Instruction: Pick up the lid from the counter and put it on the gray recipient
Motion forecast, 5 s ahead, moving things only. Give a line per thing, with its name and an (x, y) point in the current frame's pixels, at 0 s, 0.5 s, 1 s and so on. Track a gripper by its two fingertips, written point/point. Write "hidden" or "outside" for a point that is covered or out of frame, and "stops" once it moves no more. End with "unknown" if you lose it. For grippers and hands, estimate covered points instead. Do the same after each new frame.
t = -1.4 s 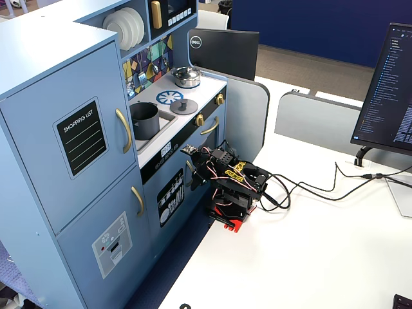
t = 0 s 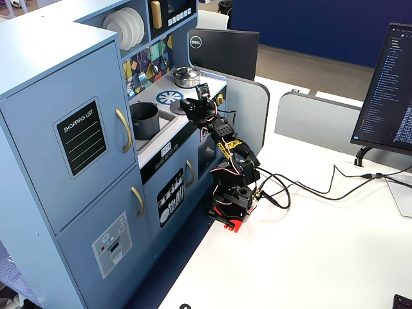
gray round lid: (184, 106) (184, 106) (184, 106) (184, 106) (184, 106) (169, 91) (146, 97) (143, 105) (144, 109) stops
black robot gripper: (180, 101)/(187, 98) (177, 103)/(187, 101) (175, 105)/(187, 102) (176, 104)/(187, 101) (179, 103)/(183, 102) (165, 89)/(168, 87) (140, 95)/(144, 92) (136, 102)/(139, 100) (137, 108)/(141, 105) (136, 108)/(140, 104) (135, 111)/(140, 103)

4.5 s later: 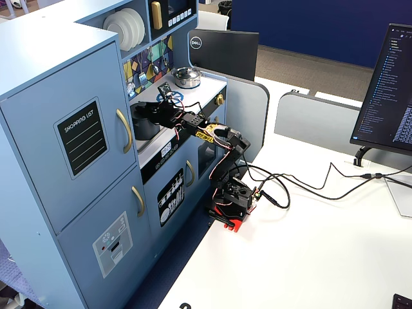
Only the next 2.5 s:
black robot gripper: (136, 108)/(140, 104) (135, 111)/(140, 103) (166, 128)/(170, 123) (184, 161)/(186, 158) (192, 189)/(192, 187) (192, 189)/(192, 187)

